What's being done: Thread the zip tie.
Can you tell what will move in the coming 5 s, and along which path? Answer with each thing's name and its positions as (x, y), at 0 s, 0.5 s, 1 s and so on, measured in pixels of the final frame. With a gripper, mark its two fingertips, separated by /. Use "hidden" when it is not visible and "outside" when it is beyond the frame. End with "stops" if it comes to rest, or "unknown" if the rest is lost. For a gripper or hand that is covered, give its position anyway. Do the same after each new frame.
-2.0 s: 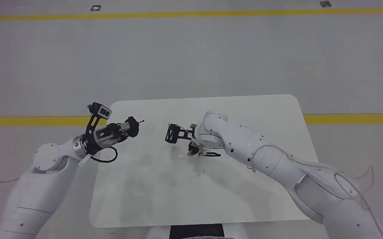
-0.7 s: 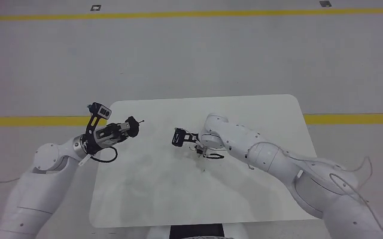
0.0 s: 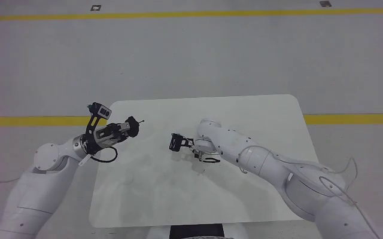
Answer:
black zip tie: (133, 125) (133, 125) (133, 125) (133, 125) (133, 125) (133, 125) (133, 125) (133, 125) (136, 123) (143, 122) (150, 122)
black zip tie: hidden hidden hidden hidden hidden (195, 145) (192, 133) (190, 121) (190, 96) (183, 98) (176, 100)
robot's left gripper: (138, 124)/(138, 123) (138, 124)/(138, 123) (138, 124)/(138, 123) (138, 124)/(138, 123) (138, 124)/(138, 123) (138, 124)/(138, 123) (138, 124)/(138, 123) (138, 124)/(138, 123) (141, 121)/(140, 121) (149, 118)/(149, 118) (157, 117)/(157, 117)
robot's right gripper: (196, 155)/(198, 147) (197, 153)/(198, 148) (196, 154)/(198, 146) (198, 155)/(199, 149) (199, 152)/(199, 152) (197, 147)/(197, 147) (197, 140)/(197, 140) (189, 122)/(189, 122) (188, 97)/(189, 97) (180, 99)/(180, 99) (170, 102)/(171, 102)

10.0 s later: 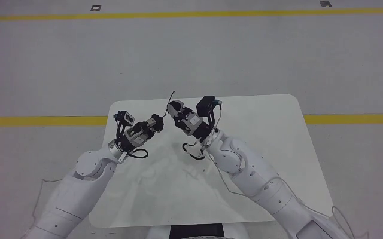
robot's right gripper: (167, 105)/(167, 105) (168, 104)/(168, 104) (167, 104)/(168, 104) (168, 104)/(168, 104) (168, 105)/(168, 105) (167, 106)/(167, 106) (168, 107)/(168, 107) (168, 108)/(169, 107) (167, 108)/(167, 108) (164, 114)/(177, 102) (168, 122)/(192, 99)

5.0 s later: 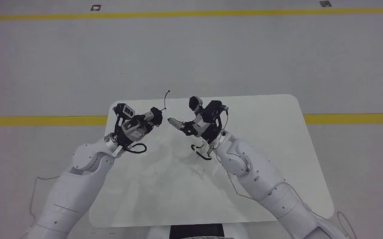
black zip tie: (156, 114) (148, 112) (143, 112) stops
black zip tie: (165, 103) (156, 99) (148, 98) (149, 99) (148, 99) (148, 99) (148, 99) (148, 99) (148, 100) (148, 102) (152, 108)
robot's left gripper: (160, 112)/(160, 112) (153, 110)/(153, 109) (147, 110)/(147, 110) (148, 113)/(148, 113) stops
robot's right gripper: (168, 122)/(192, 99) (166, 127)/(191, 100) (166, 126)/(192, 99) (161, 128)/(186, 97) (157, 130)/(183, 99) (156, 121)/(172, 102) (156, 116)/(163, 107) (153, 116)/(159, 108) (152, 115)/(157, 108) (156, 111)/(156, 111) (163, 110)/(163, 110)

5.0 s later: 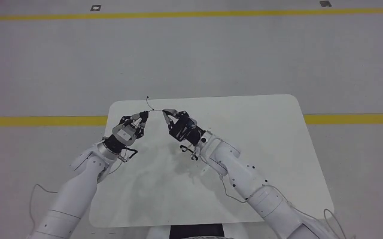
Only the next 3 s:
black zip tie: (152, 108) (157, 110) (161, 109) (164, 109) (165, 109) (165, 110) (166, 114)
robot's right gripper: (163, 110)/(163, 110) (167, 110)/(168, 110) (173, 108)/(174, 108) (176, 107)/(177, 107) (184, 117)/(207, 98) (185, 122)/(213, 98) (197, 120)/(226, 98)

